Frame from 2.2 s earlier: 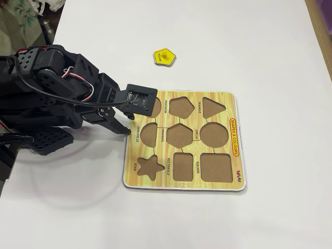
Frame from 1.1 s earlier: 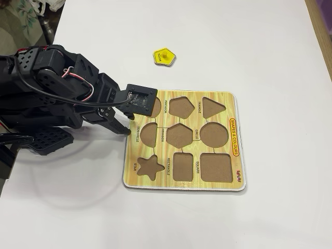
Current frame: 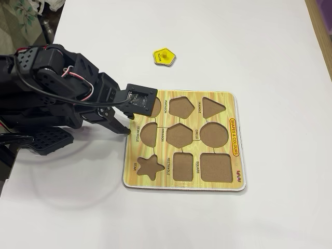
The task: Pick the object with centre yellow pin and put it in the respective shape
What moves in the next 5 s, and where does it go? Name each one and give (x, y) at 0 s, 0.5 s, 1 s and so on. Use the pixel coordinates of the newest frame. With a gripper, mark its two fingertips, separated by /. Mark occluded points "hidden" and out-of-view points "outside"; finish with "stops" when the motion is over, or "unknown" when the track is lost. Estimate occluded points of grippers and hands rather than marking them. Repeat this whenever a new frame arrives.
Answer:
gripper: (134, 122)/(130, 133) (137, 106)/(133, 118) (161, 77)/(161, 89) (164, 56)/(167, 65) (166, 32)/(171, 39) (170, 32)/(176, 39) (169, 35)/(175, 42) (177, 41)/(182, 48) (173, 49)/(178, 56) (167, 44)/(172, 50) (160, 56)/(165, 63)

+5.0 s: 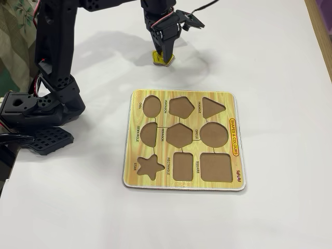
gripper: (160, 56)/(165, 63) (159, 60)/(164, 66) (156, 55)/(161, 62) (155, 55)/(161, 61) (158, 51)/(164, 57) (159, 51)/(164, 58) (159, 51)/(164, 58) (163, 50)/(168, 56) (161, 52)/(166, 59) (161, 52)/(164, 56) (161, 53)/(162, 55)

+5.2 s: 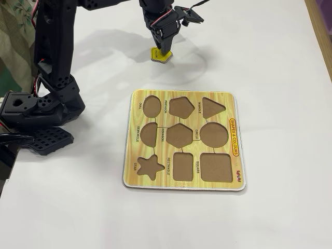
yellow pentagon puzzle piece: (161, 54) (181, 61) (195, 70) (190, 83) (185, 96) (181, 106) (178, 103) (178, 103) (179, 104) stops
gripper: (162, 53)/(163, 55) (182, 53)/(183, 55) (197, 70)/(197, 72) (179, 91)/(180, 94) (182, 103)/(183, 106) (182, 104)/(183, 106) (180, 97)/(181, 99) (186, 97)/(187, 99) (185, 99)/(187, 101) (179, 103)/(180, 105) (184, 105)/(185, 107)

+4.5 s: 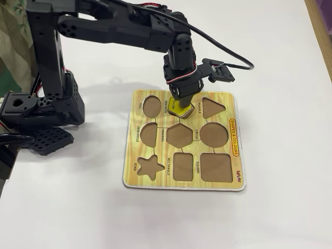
gripper: (179, 103)/(180, 105) (184, 105)/(185, 107) (184, 105)/(185, 108) (186, 106)/(191, 118) (198, 91)/(205, 103) (193, 81)/(198, 95) (177, 82)/(179, 97) (160, 81)/(162, 96) (157, 80)/(158, 96) (155, 95)/(153, 112) (138, 116)/(134, 131)

